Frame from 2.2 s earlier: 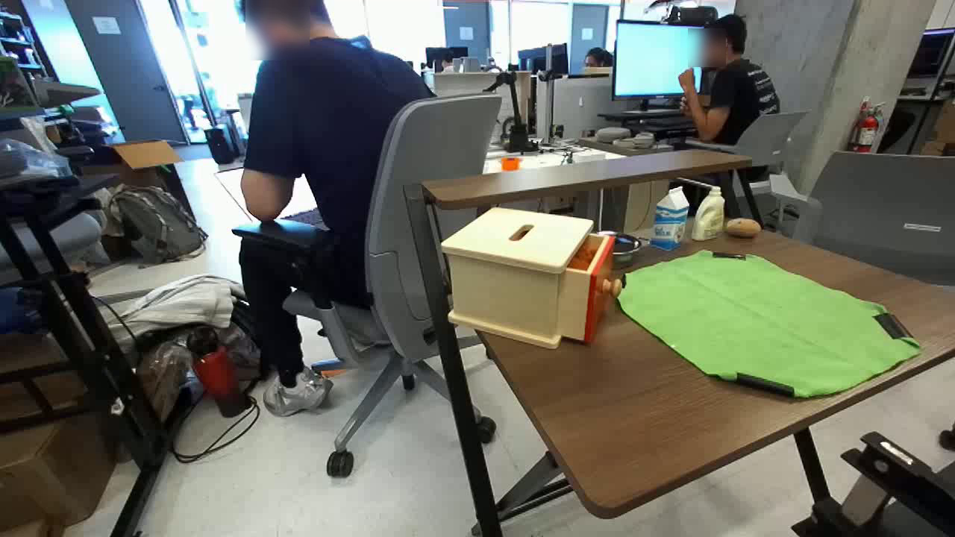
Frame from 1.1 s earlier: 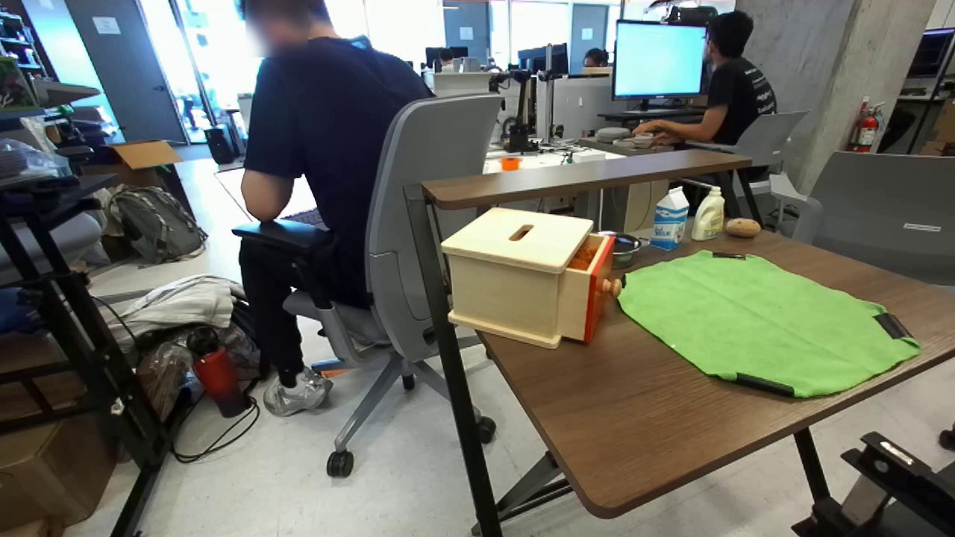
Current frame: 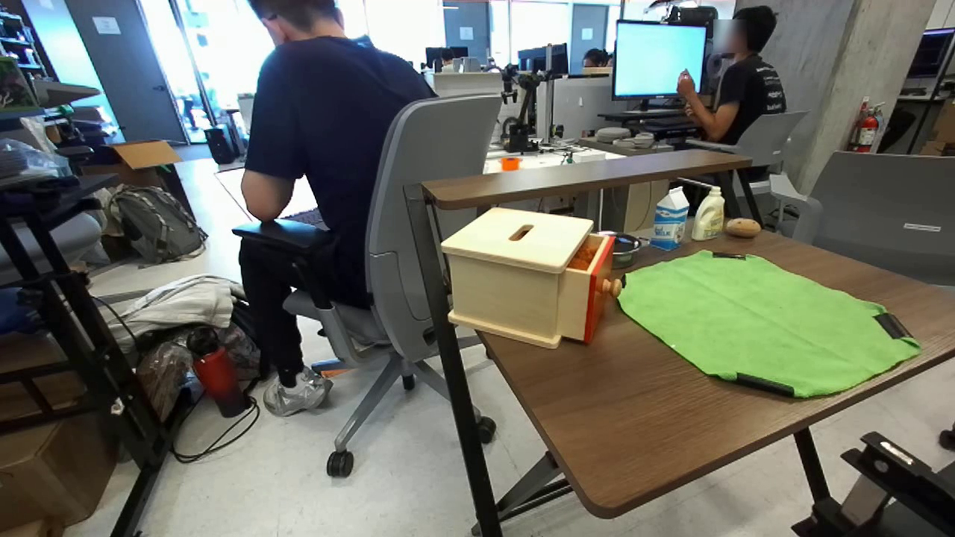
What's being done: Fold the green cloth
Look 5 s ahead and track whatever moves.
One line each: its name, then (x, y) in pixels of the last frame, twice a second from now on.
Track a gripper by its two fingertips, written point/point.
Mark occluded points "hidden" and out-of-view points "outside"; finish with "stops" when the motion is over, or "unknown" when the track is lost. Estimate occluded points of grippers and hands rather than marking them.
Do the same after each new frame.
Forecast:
gripper: outside outside outside/(941, 198) (844, 233)/(821, 274) (824, 247)/(802, 287) (831, 268)/(808, 312) (796, 305)/(788, 358) (757, 330)/(764, 388) (736, 355)/(750, 410) (729, 375)/(735, 396) (729, 379)/(731, 386)

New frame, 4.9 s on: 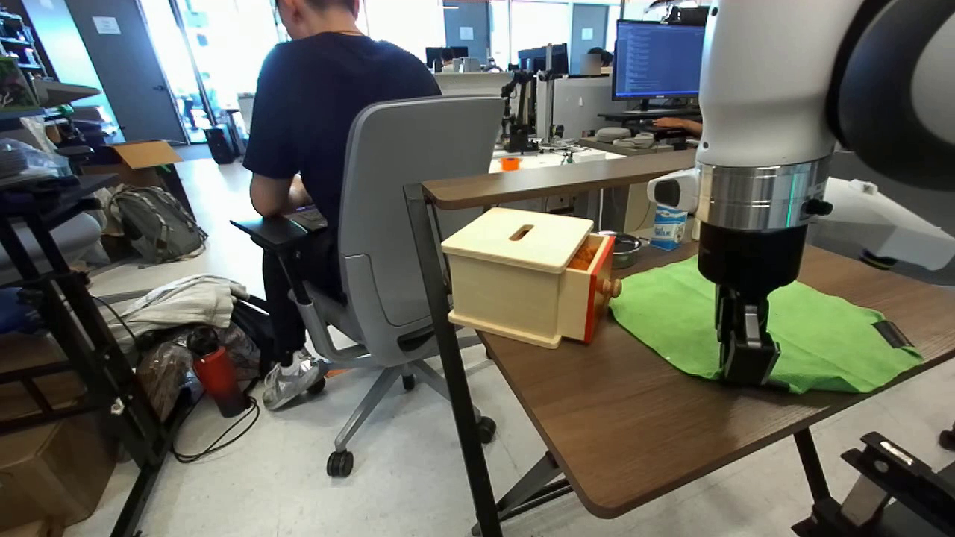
green cloth: (760, 325) (758, 320) (778, 302) (800, 284) (805, 277) (804, 275) (794, 276) (787, 279) stops
gripper: (730, 379)/(731, 386) (725, 360)/(726, 367) (750, 276)/(750, 281) (798, 223)/(797, 227) (808, 210)/(806, 213) (794, 210)/(792, 212) (772, 221)/(770, 223) (754, 247)/(751, 251) (753, 239)/(741, 253) (770, 187)/(741, 199) (816, 226)/(766, 229)

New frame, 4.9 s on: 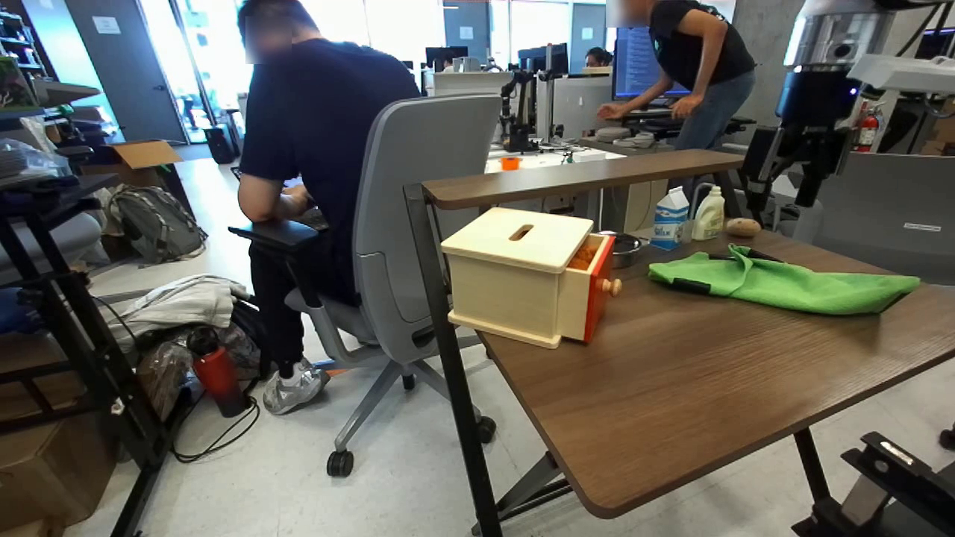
green cloth: (785, 283) (785, 283) (785, 283) (785, 283) (785, 283) (785, 283) (785, 283) (785, 283) (779, 282) (808, 283) (816, 260)
gripper: (803, 208)/(758, 213) (865, 276)/(804, 274) (950, 280)/(880, 281) outside/(933, 281) outside/(925, 279) outside/(898, 272) (940, 277)/(873, 291) (903, 303)/(858, 316) (875, 305)/(866, 309) (919, 300)/(916, 301) (924, 233)/(921, 235)

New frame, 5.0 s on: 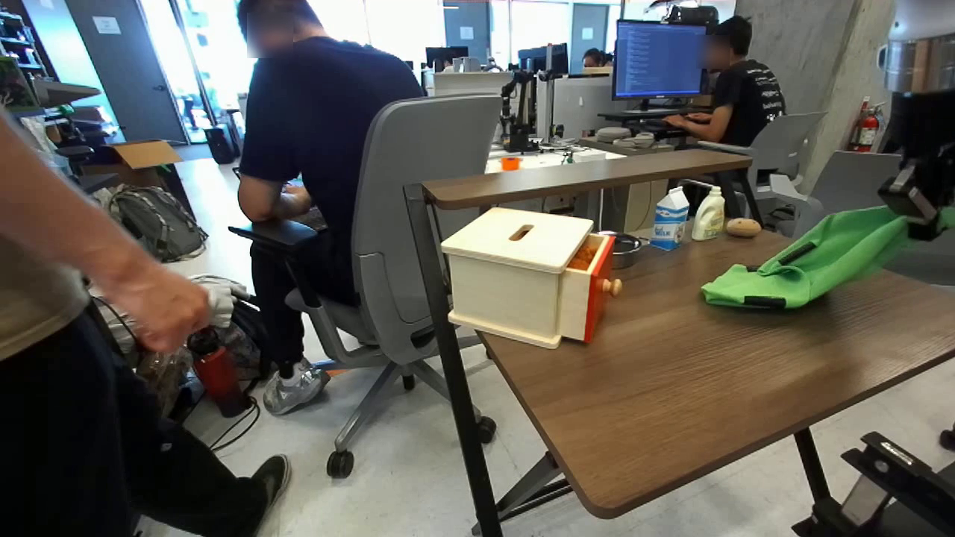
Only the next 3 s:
green cloth: (816, 260) (776, 265) (758, 282) (759, 291) (757, 295) (753, 290) (745, 294)
gripper: (924, 233)/(921, 235) (830, 206)/(828, 208) (784, 260)/(783, 262) (786, 297)/(781, 305) (781, 267)/(760, 300) (779, 204)/(744, 244) (795, 187)/(751, 218)

